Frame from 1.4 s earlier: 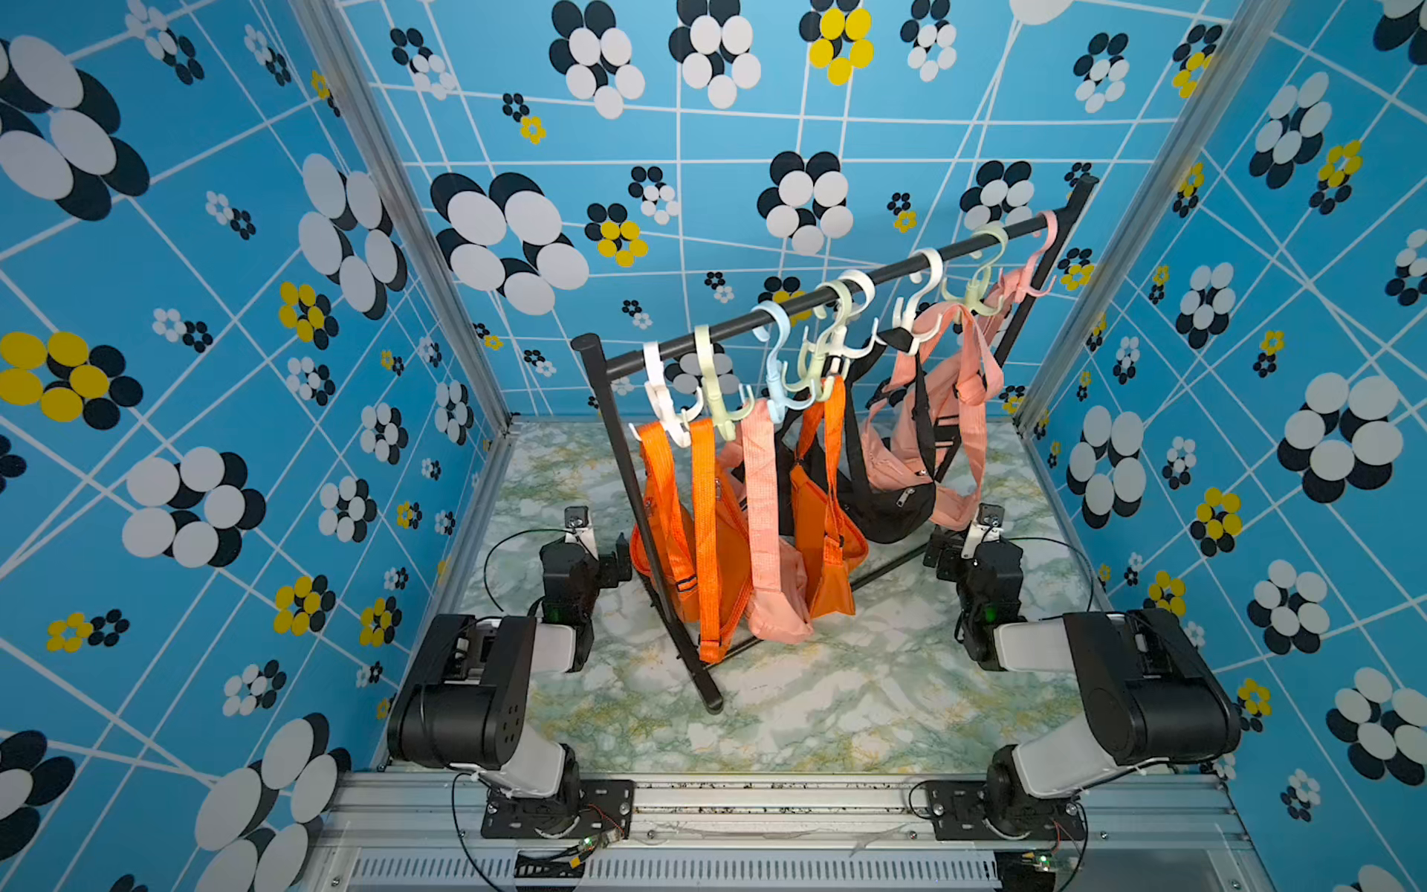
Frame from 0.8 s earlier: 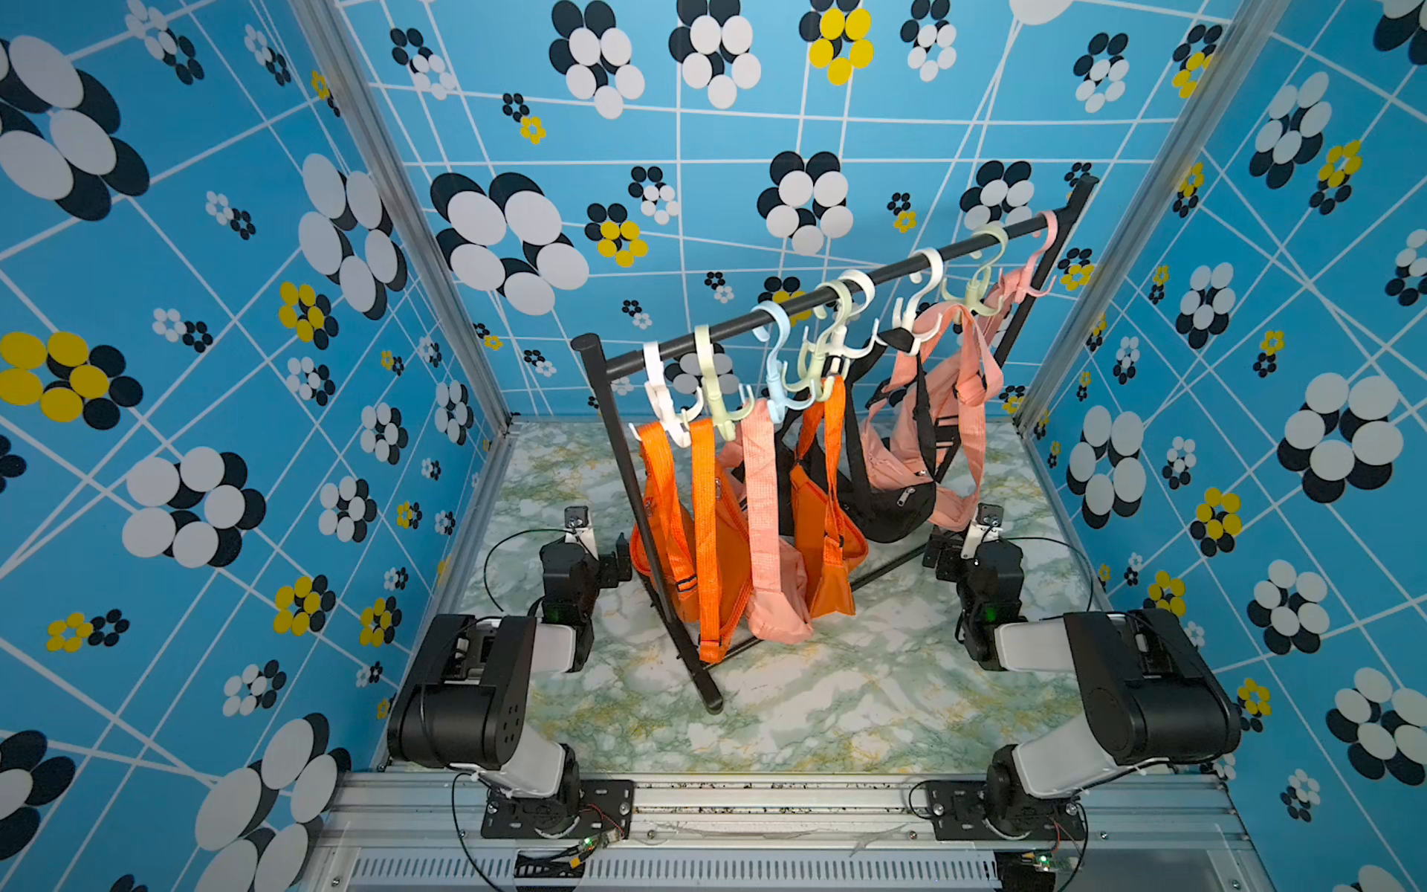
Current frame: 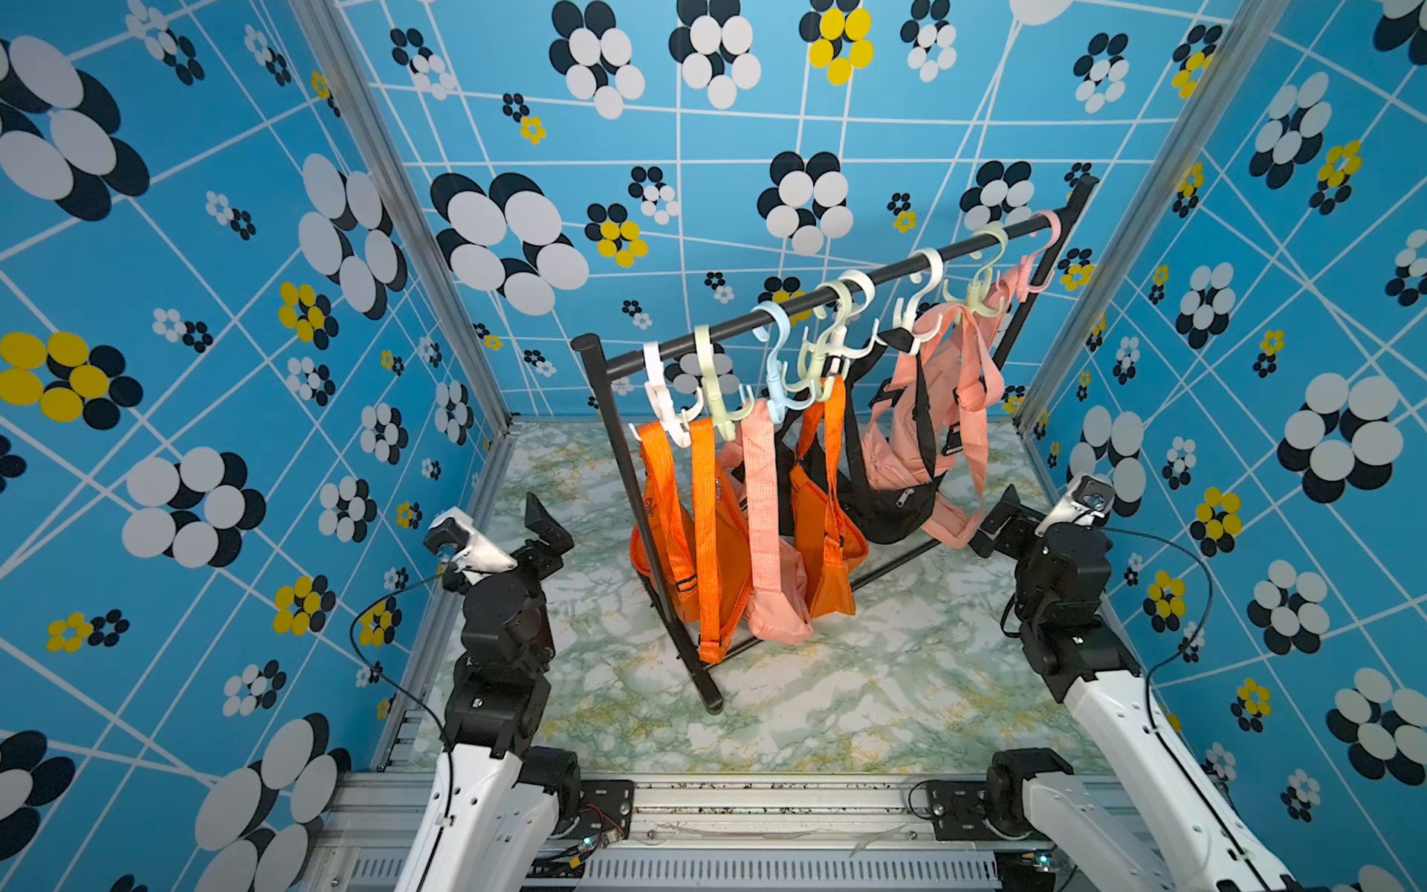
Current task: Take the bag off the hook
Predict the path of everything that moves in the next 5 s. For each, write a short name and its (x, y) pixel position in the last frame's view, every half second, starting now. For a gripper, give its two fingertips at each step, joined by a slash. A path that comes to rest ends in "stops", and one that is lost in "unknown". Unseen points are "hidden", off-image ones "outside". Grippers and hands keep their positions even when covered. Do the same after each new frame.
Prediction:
black clothes rack with hooks: (814, 428) (814, 428) (814, 428) (814, 428) (812, 424) (796, 400) (788, 382) (799, 363) (819, 351) stops
orange crescent bag: (669, 542) (669, 542) (669, 542) (669, 542) (669, 535) (637, 495) (619, 466) (627, 433) (649, 410) (660, 408) (662, 408)
orange crescent bag: (716, 557) (716, 557) (716, 557) (716, 557) (713, 555) (670, 512) (647, 479) (649, 446) (665, 420) (676, 419) (678, 419)
pink waist bag: (771, 557) (771, 557) (771, 557) (771, 557) (771, 555) (730, 523) (707, 497) (706, 468) (717, 447) (727, 444) (729, 444)
orange sling bag: (827, 531) (827, 531) (827, 531) (827, 531) (827, 529) (792, 509) (771, 491) (770, 469) (778, 454) (788, 449) (789, 448)
black bag: (867, 473) (865, 475) (864, 476) (863, 477) (863, 475) (826, 459) (806, 446) (811, 432) (823, 421) stops
pink sling bag: (928, 424) (926, 426) (924, 427) (923, 428) (923, 426) (907, 429) (898, 429) (902, 423) (914, 414) stops
robot's left gripper: (476, 532)/(534, 497) (455, 507)/(519, 467) (544, 510)/(603, 503) (614, 530)/(655, 533) (628, 497)/(653, 498) (587, 447)/(600, 445) (579, 416)/(590, 414) (595, 372)/(605, 370) (621, 343)/(630, 341) (621, 356)/(654, 348) (589, 385)/(641, 374)
robot's right gripper: (1010, 488)/(1075, 517) (979, 453)/(1039, 471) (966, 406)/(1015, 426) (956, 421)/(994, 444) (993, 420)/(1030, 444) (1003, 355)/(1033, 377) (960, 351)/(985, 365) (967, 358)/(984, 366) (996, 335)/(1013, 343) (992, 319)/(1017, 331) (987, 374)/(1029, 396)

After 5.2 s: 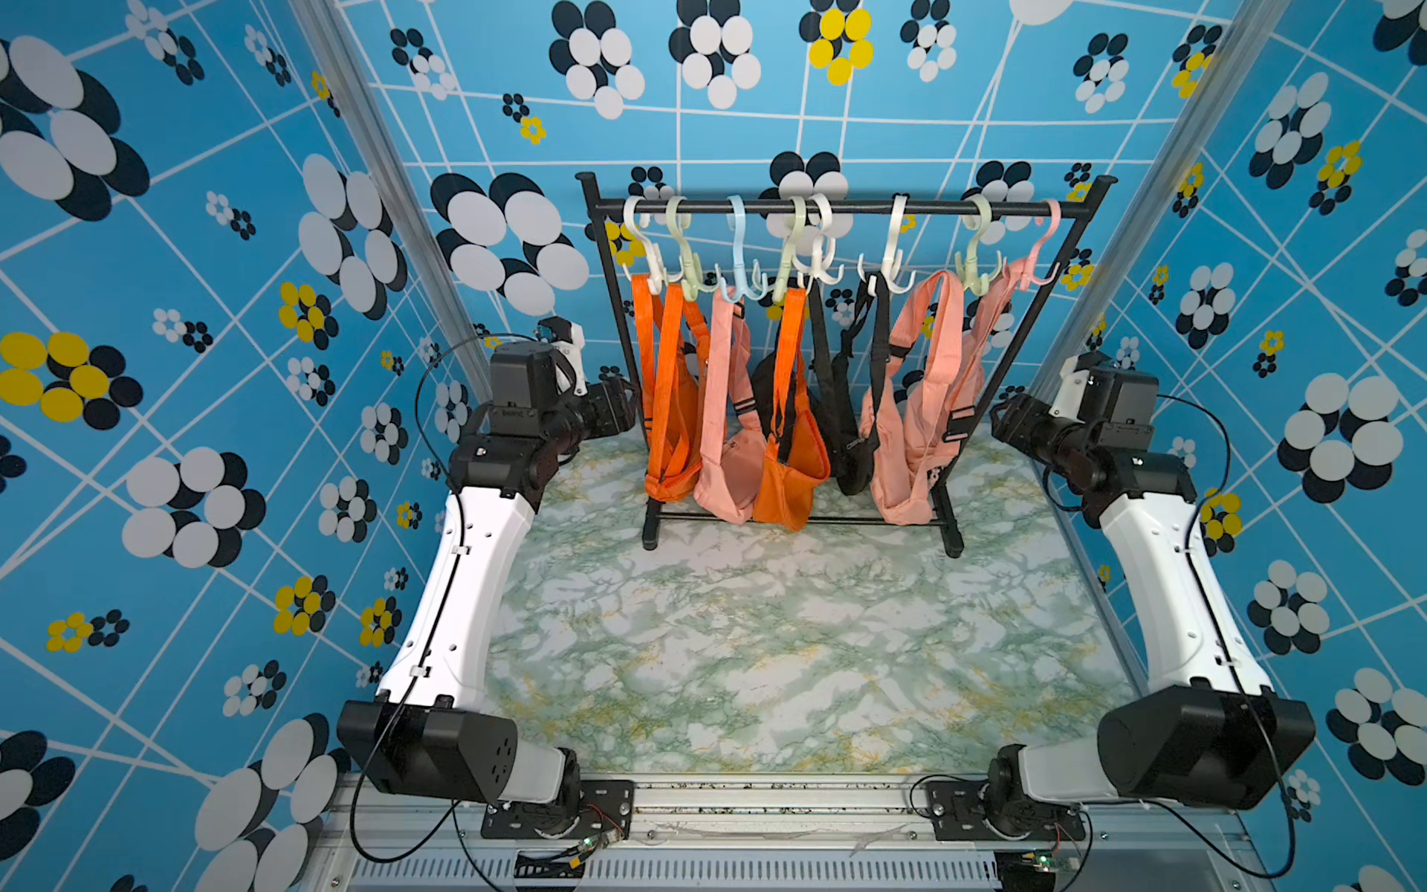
orange crescent bag: (662, 408) (664, 409) (667, 410) (671, 414) (671, 415) (673, 417) (675, 419) (681, 424) (662, 486) (675, 449) (684, 463)
orange crescent bag: (678, 419) (689, 421) (699, 424) (710, 430) (715, 424) (726, 424) (732, 424) (735, 427) (742, 455) (707, 426) (702, 424)
pink waist bag: (729, 444) (733, 445) (738, 446) (751, 448) (758, 446) (772, 441) (779, 439) (779, 439) (768, 439) (752, 441) (751, 442)
orange sling bag: (789, 448) (791, 448) (794, 448) (802, 448) (807, 448) (819, 446) (826, 446) (824, 446) (815, 446) stops
pink sling bag: (921, 410) (921, 410) (921, 410) (921, 410) (925, 408) (941, 405) (950, 402) (952, 401) (938, 406) (922, 410) (921, 410)
robot's left gripper: (599, 397)/(636, 390) (634, 418)/(673, 411) (732, 416)/(744, 415) (757, 419)/(769, 417) (756, 419)/(777, 414) (635, 389)/(687, 378) (637, 390)/(676, 382) (671, 371)/(671, 371) (693, 367)/(693, 367) (708, 378)/(708, 378) (716, 366)/(716, 366)
robot's right gripper: (993, 408)/(1028, 427) (938, 453)/(948, 457) (818, 478)/(833, 478) (734, 475)/(767, 469) (756, 425)/(767, 425) (795, 424)/(796, 424) (816, 420)/(818, 420) (801, 428)/(824, 429) (719, 430)/(759, 411) (666, 452)/(702, 430) (682, 464)/(706, 454)

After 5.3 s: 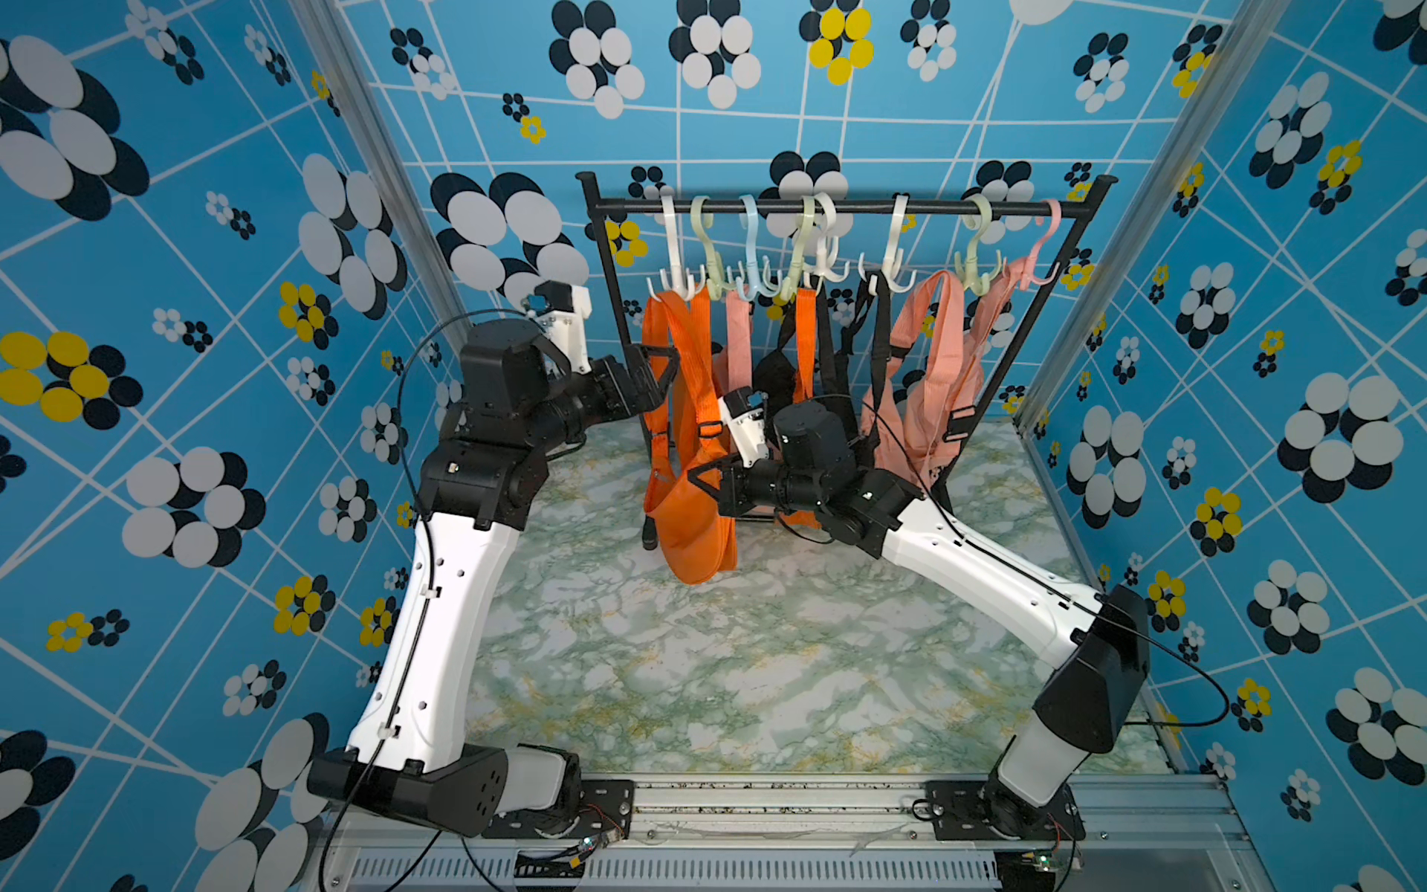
orange crescent bag: (691, 479) (715, 498) (725, 505) (731, 506) (728, 495) (707, 467) (742, 452) (759, 451) (769, 451) (732, 425) (685, 476)
robot's left gripper: (629, 369)/(678, 356) (618, 374)/(668, 359) (661, 351)/(677, 346) (641, 346)/(691, 337) (678, 329)/(678, 329) (661, 277)/(661, 277) (651, 312)/(652, 312) (628, 347)/(684, 350) (666, 365)/(676, 364) (641, 279)/(642, 278) (609, 328)/(609, 328)
robot's right gripper: (688, 474)/(690, 474) (724, 475)/(725, 474) (737, 472)/(738, 472) (748, 467)/(748, 467) (761, 472)/(762, 472) (717, 436)/(717, 436) (733, 419)/(733, 419) (793, 398)/(794, 399) (809, 403)/(809, 403) (774, 395)/(774, 396) (699, 427)/(700, 427)

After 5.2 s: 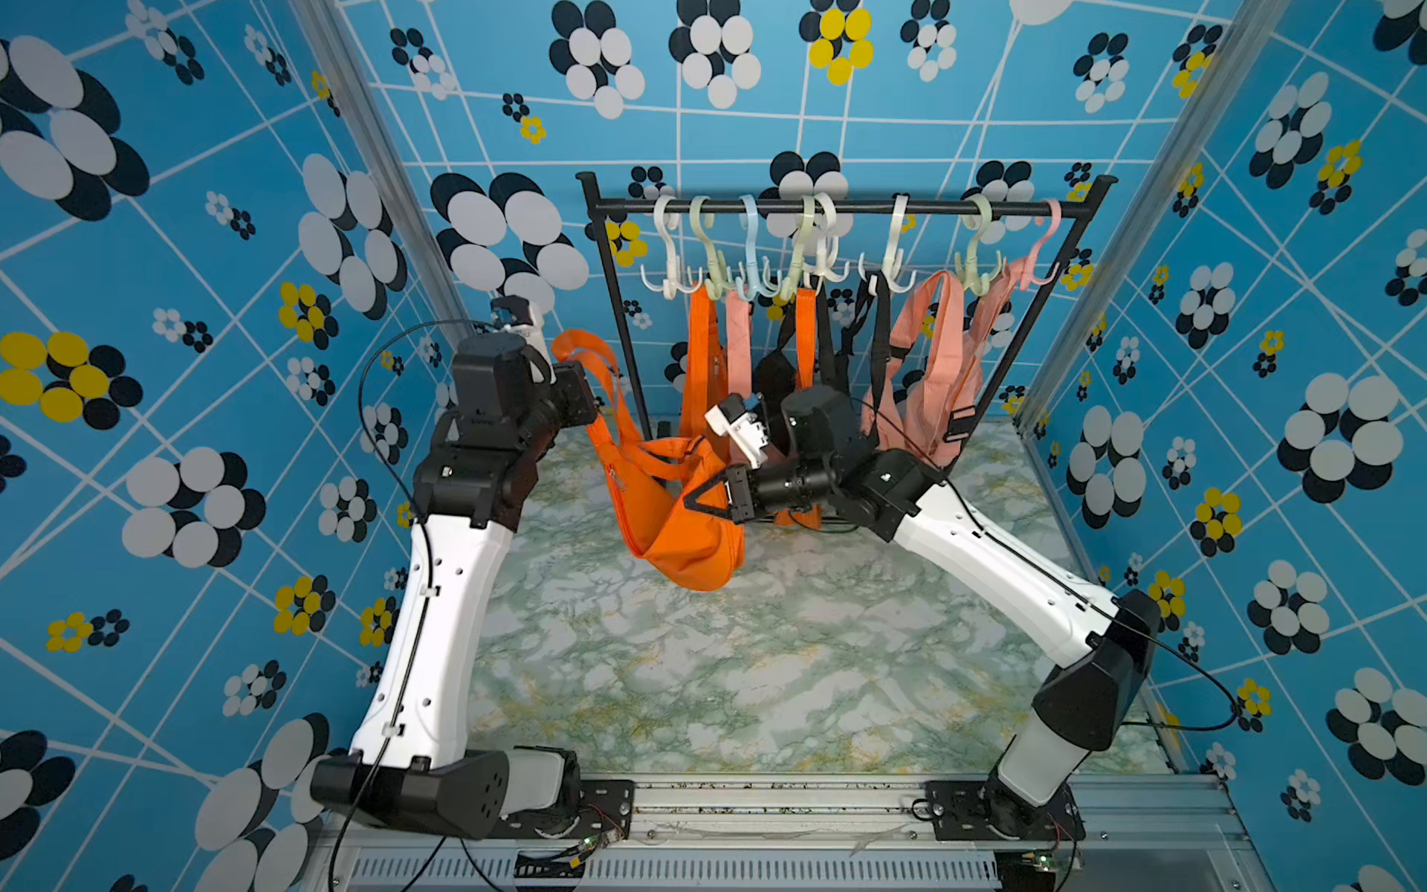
orange crescent bag: (671, 497) (618, 570) (591, 586) (573, 579) (564, 577) (565, 570) (569, 543) (571, 531) stops
orange crescent bag: (702, 424) (702, 424) (702, 424) (702, 424) (702, 424) (702, 424) (702, 424) (702, 424) (701, 423) (697, 426) (692, 457)
robot's left gripper: (574, 369)/(575, 369) (480, 491)/(480, 490) (504, 503)/(505, 502) (494, 503)/(548, 472) (528, 577)/(579, 548) (570, 571)/(612, 548) (608, 502)/(644, 486) (621, 460)/(670, 448) (666, 421)/(715, 412) (698, 415)/(698, 415) (726, 416)/(726, 416)
robot's right gripper: (686, 501)/(687, 500) (639, 594)/(648, 593) (672, 612)/(697, 611) (682, 587)/(708, 582) (688, 585)/(706, 580) (698, 583)/(704, 581) (705, 574)/(710, 573) (721, 544)/(735, 540) (752, 508)/(777, 502) (745, 512)/(778, 504) (702, 500)/(741, 485)

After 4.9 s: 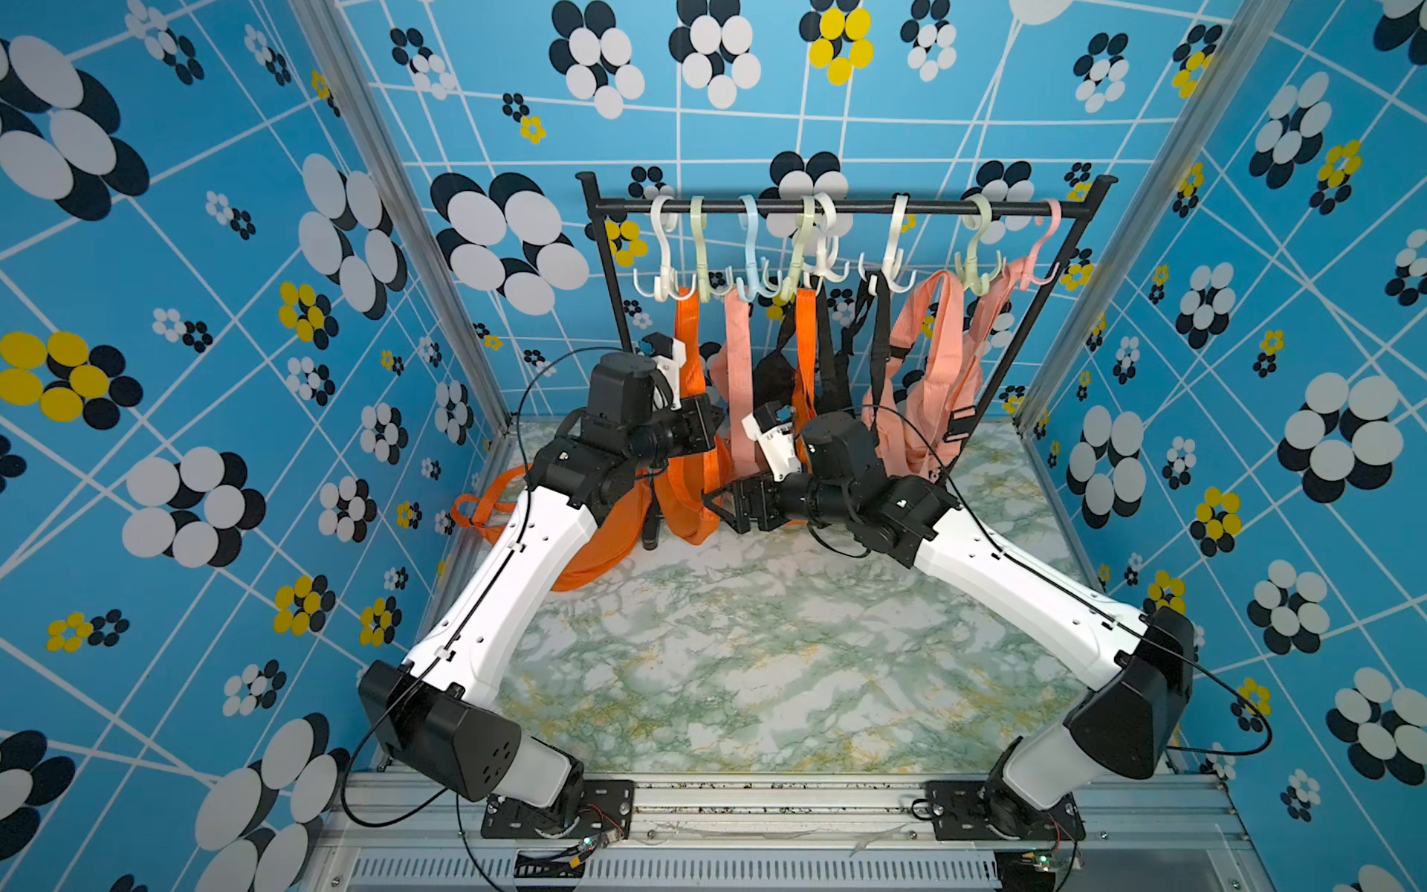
orange crescent bag: (691, 457) (698, 457) (704, 455) (710, 458) (711, 467) (738, 481) (745, 484) (738, 469) (742, 476) (689, 551) (597, 583)
robot's left gripper: (722, 414)/(722, 414) (746, 422)/(746, 422) (752, 397)/(752, 397) (753, 393)/(753, 393) (659, 382)/(694, 364) (655, 390)/(702, 370) (690, 345)/(711, 338) (701, 290)/(701, 290) (696, 316)/(697, 315) (618, 448)/(619, 448) (468, 497)/(470, 497)
robot's right gripper: (705, 500)/(744, 485) (695, 497)/(736, 483) (710, 531)/(753, 515) (699, 514)/(734, 503) (756, 499)/(758, 499) (802, 504)/(803, 504) (817, 511)/(817, 511) (810, 503)/(811, 504) (816, 488)/(817, 488) (770, 595)/(771, 594) (644, 560)/(645, 559)

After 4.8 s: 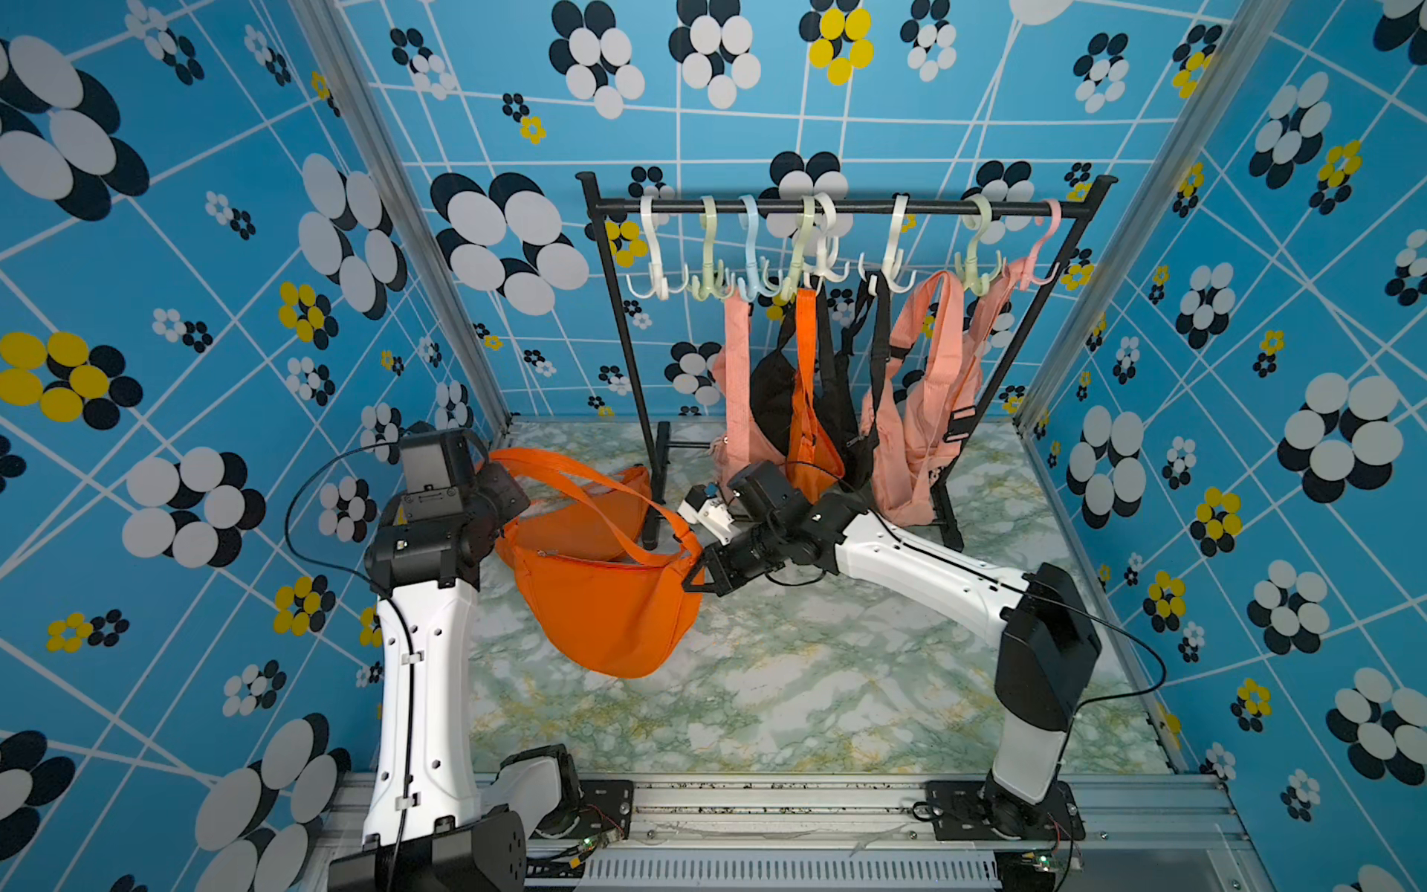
pink waist bag: (751, 442) (751, 442) (751, 442) (751, 442) (751, 445) (770, 459) (793, 474) (818, 484) (832, 485) (841, 479) (800, 426)
robot's left gripper: (499, 493)/(499, 493) (457, 508)/(493, 482) (500, 501)/(552, 468) (678, 434)/(725, 427) (757, 418)/(761, 418) (786, 419)/(787, 419) (753, 404)/(794, 403) (693, 387)/(741, 378) (744, 370)/(784, 362) (761, 354)/(762, 354) (734, 286)/(735, 286)
robot's right gripper: (686, 587)/(687, 586) (632, 575)/(655, 570) (663, 552)/(705, 539) (755, 520)/(807, 501) (765, 521)/(817, 507) (755, 489)/(809, 475) (784, 477)/(786, 477) (844, 465)/(845, 465) (853, 472)/(853, 472) (866, 464)/(866, 464) (822, 393)/(823, 394)

